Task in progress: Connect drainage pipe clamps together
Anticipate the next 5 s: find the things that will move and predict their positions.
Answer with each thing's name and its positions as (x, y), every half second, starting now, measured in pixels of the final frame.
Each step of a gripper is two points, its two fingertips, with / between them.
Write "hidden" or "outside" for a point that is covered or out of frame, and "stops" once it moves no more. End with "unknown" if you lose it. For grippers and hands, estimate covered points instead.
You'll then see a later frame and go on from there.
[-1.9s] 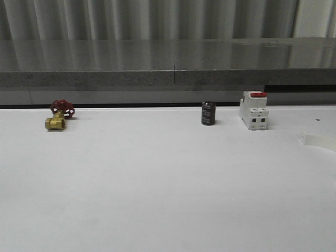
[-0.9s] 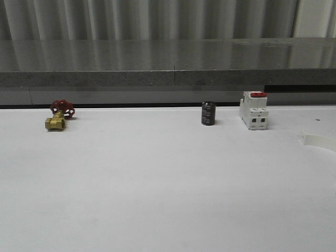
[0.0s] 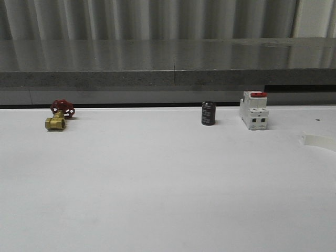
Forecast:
white half-ring pipe clamp: hidden hidden hidden hidden hidden hidden hidden (51, 98) (109, 140) (119, 162) (119, 164)
robot's left gripper: outside outside outside outside outside outside outside (25, 97)/(33, 96) (99, 154)/(107, 154) (99, 163)/(109, 163) (84, 158)/(123, 158)

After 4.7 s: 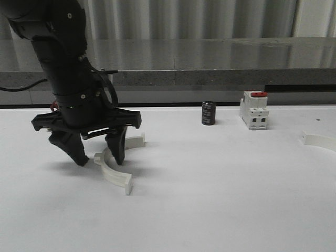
robot's left gripper: (89, 166)/(117, 166) (85, 124)/(124, 125) outside/(29, 20) outside outside outside stops

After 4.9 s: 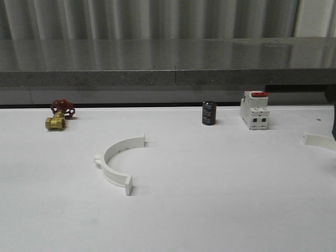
white half-ring pipe clamp: (330, 154) (330, 154) (329, 155) (322, 148) (276, 137) (212, 137) (176, 151) (165, 159) (160, 160) (155, 162) (152, 163)
robot's right gripper: outside outside outside outside (289, 127)/(303, 129) (223, 137)/(236, 139) (181, 149)/(193, 150) (178, 155)/(190, 157) (166, 157)/(178, 159) (154, 156)/(187, 160) (146, 130)/(180, 133)

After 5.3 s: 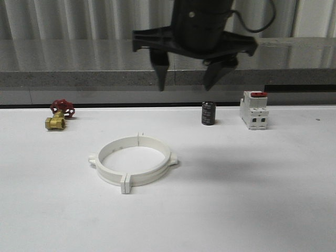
robot's right gripper: (166, 88)/(201, 89) (327, 55)/outside outside outside outside outside outside outside outside stops

